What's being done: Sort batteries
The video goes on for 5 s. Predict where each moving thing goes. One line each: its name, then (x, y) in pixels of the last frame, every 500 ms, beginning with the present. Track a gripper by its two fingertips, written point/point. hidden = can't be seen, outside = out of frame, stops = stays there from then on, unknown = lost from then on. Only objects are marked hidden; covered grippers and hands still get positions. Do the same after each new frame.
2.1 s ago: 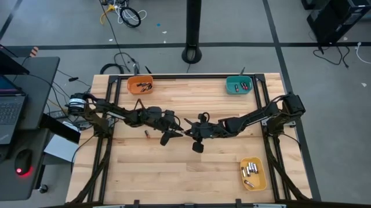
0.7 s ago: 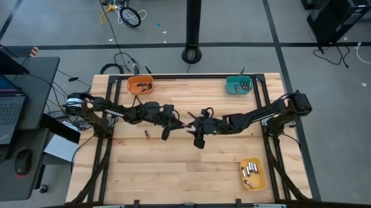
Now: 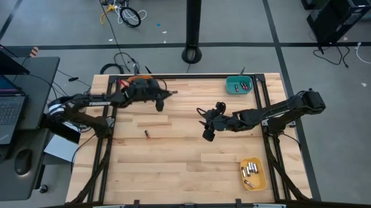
black and copper battery: (173, 92) hidden hidden hidden hidden hidden hidden (143, 86) stops
robot's left gripper: (172, 93)/(172, 95) (155, 81)/(156, 82) (143, 83)/(144, 84) (142, 86)/(144, 87) (141, 81)/(145, 83) (155, 108)/(155, 108) (150, 133)/(150, 133) (147, 134)/(146, 136) (150, 131)/(147, 135) (156, 128)/(153, 132) (157, 134)/(159, 138)
robot's right gripper: (199, 122)/(202, 115) (200, 120)/(202, 114) (200, 120)/(202, 114) (200, 120)/(202, 114) (200, 120)/(202, 114) (200, 119)/(201, 117) (201, 121)/(201, 120) stops

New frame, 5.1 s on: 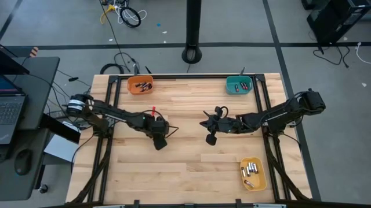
red and black battery: hidden hidden hidden (181, 128) (179, 124) (181, 122) (186, 118) (190, 118) (190, 118) (190, 118) hidden
robot's left gripper: (159, 134)/(161, 138) (160, 133)/(162, 137) (159, 135)/(159, 137) (176, 130)/(176, 131) (180, 125)/(180, 127) (182, 124)/(182, 125) (188, 118)/(188, 120) (192, 118)/(192, 120) (192, 118)/(192, 120) (191, 111)/(192, 117) (184, 104)/(186, 110)
robot's right gripper: (200, 124)/(200, 123) (200, 124)/(200, 124) (200, 124)/(200, 124) (198, 124)/(198, 124) (192, 125)/(192, 122) (191, 123)/(191, 117) (190, 123)/(190, 117) (190, 121)/(190, 116) (190, 119)/(190, 117) (188, 114)/(188, 112) (209, 83)/(211, 81)

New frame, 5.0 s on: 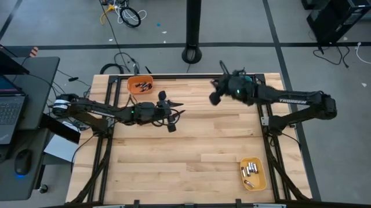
robot's left gripper: (184, 104)/(186, 110) (181, 102)/(183, 108) (181, 102)/(183, 107) (181, 101)/(183, 107) (184, 105)/(184, 105) (179, 109)/(179, 109) (176, 108)/(176, 108) (169, 106)/(169, 106) (158, 108)/(158, 109) (151, 110)/(151, 110) (148, 111)/(148, 111)
robot's right gripper: (209, 83)/(211, 81) (229, 78)/(231, 77) (233, 84)/(235, 83) (233, 84)/(236, 83) (231, 82)/(232, 81) (205, 89)/(205, 89) (197, 106)/(197, 106) (205, 119)/(205, 119) (214, 121)/(214, 121) (220, 120)/(220, 120) (224, 119)/(224, 119)

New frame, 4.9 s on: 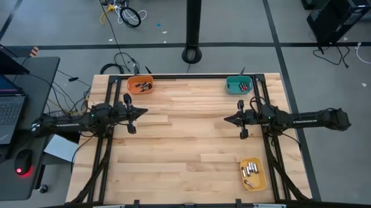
robot's right gripper: (224, 119)/(224, 119) (226, 121)/(226, 120) (229, 118)/(229, 118) (231, 123)/(231, 123) (231, 115)/(231, 115) (229, 113)/(229, 113) (232, 105)/(232, 105) stops

